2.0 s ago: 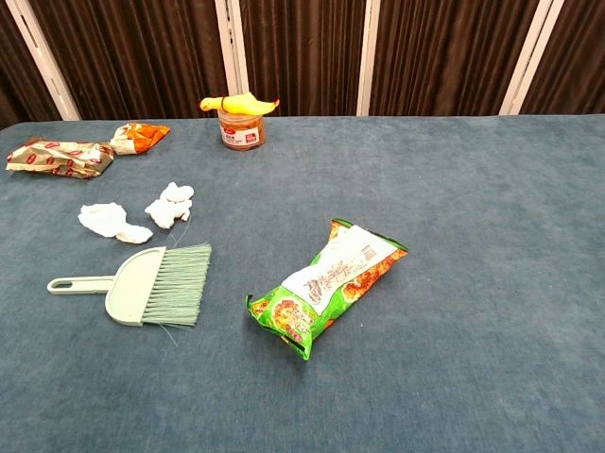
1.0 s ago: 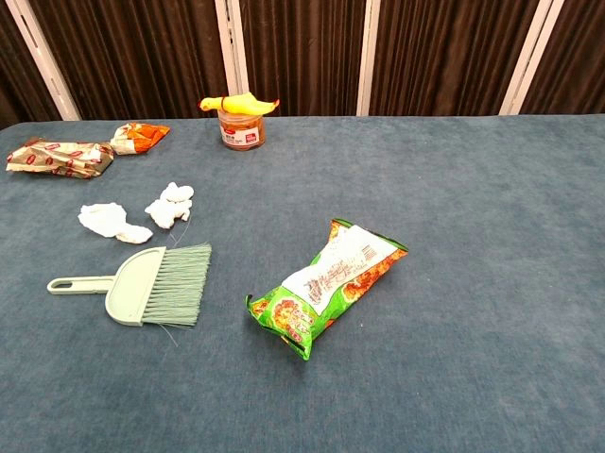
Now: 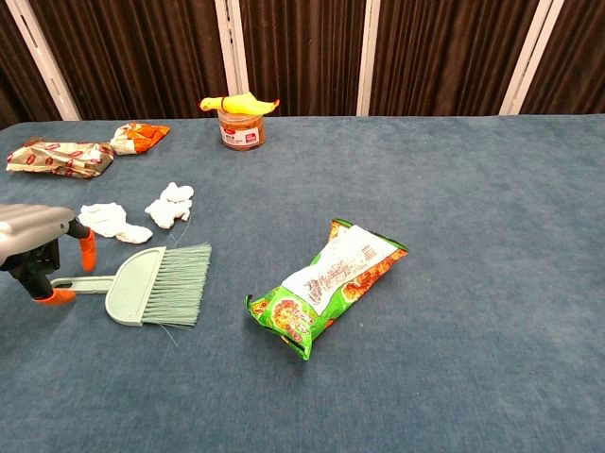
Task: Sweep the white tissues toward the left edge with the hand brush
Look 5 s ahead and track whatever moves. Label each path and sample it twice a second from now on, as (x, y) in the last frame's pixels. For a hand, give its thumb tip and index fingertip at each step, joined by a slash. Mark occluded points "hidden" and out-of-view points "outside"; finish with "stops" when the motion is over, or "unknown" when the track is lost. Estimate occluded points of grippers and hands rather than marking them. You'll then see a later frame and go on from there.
pale green hand brush: (142, 286) (144, 286) (138, 248) (170, 181) (176, 190) (94, 191) (44, 168) (118, 154) (141, 176) (51, 180) (40, 132)
large white tissue: (102, 219) (102, 219) (102, 219) (102, 219) (102, 219) (102, 219) (103, 219) (102, 220) (102, 220) (92, 221) (90, 208)
small white tissue: (134, 234) (134, 234) hidden (134, 234) (134, 234) (121, 233) (75, 254) (77, 260) stops
crumpled white tissue: (167, 212) (167, 212) (167, 212) (167, 212) (167, 212) (137, 212) (76, 212) (66, 222) (64, 224) (53, 226) (7, 243)
small white tissue ball: (176, 193) (176, 193) (176, 193) hidden hidden (176, 193) (176, 193) (176, 193) hidden (138, 198) (138, 200)
robot hand with orange fingertips: (73, 295)/(89, 269) (85, 290)/(96, 272) (69, 226)/(82, 209) (106, 150)/(118, 135) (119, 160)/(130, 147) (32, 165)/(41, 154) outside (74, 127)/(81, 115) (86, 159)/(92, 145) outside outside

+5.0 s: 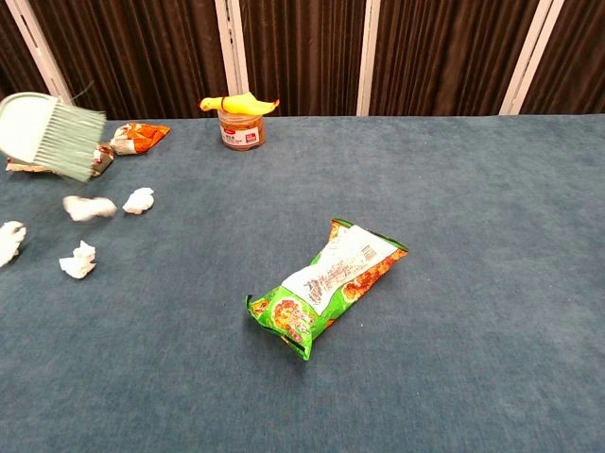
pale green hand brush: (40, 132) (142, 170) (110, 192) (31, 174) (42, 123) (115, 213) (85, 259) (35, 217) (11, 152) (53, 181) (122, 279)
large white tissue: (90, 208) (93, 225) (93, 225) (91, 224) (91, 226) hidden hidden (91, 226) stops
small white tissue: (78, 261) (78, 261) (78, 261) (78, 261) (78, 261) (78, 261) hidden hidden (31, 231) stops
crumpled white tissue: (7, 243) (21, 238) (21, 238) (21, 239) (20, 241) (20, 241) (20, 241) hidden (5, 234) stops
small white tissue ball: (138, 200) (138, 200) hidden (79, 204) (63, 208) (63, 208) (63, 208) hidden (63, 208) stops
robot hand with orange fingertips: outside (84, 149)/(91, 136) (49, 179)/(55, 165) outside outside (50, 166)/(72, 154) (27, 207)/(49, 199) (0, 189)/(0, 176) outside outside (21, 239)/(46, 203)

